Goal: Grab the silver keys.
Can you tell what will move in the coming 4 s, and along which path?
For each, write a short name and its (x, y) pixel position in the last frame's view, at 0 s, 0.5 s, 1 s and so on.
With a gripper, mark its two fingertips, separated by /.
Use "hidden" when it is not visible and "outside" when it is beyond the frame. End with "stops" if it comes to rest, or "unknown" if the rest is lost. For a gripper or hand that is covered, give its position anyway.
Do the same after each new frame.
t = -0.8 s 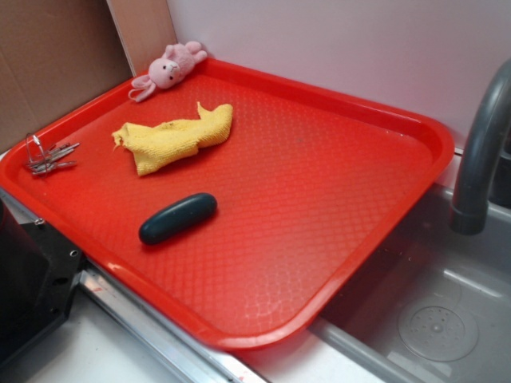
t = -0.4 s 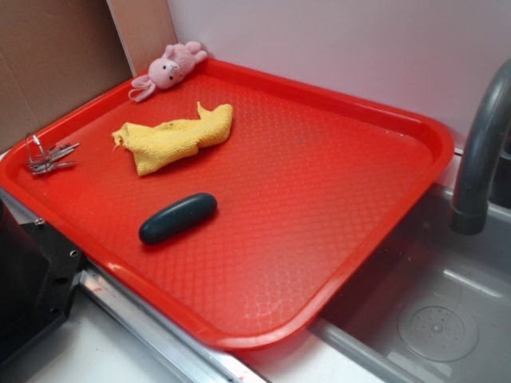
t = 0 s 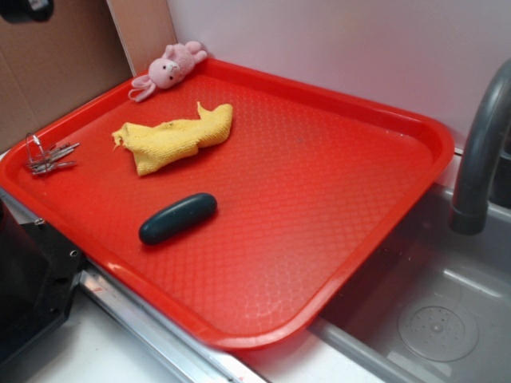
silver keys on a ring: (50, 157) (50, 157) (50, 157) (49, 157) (49, 158) (48, 158) (45, 155) (48, 60) (50, 2)
black robot gripper: (0, 22)/(30, 18) (0, 89)/(55, 88) (0, 128)/(56, 132) (17, 147)/(66, 151) (16, 155)/(52, 157) (16, 163)/(39, 164) (9, 144)/(22, 143) outside outside

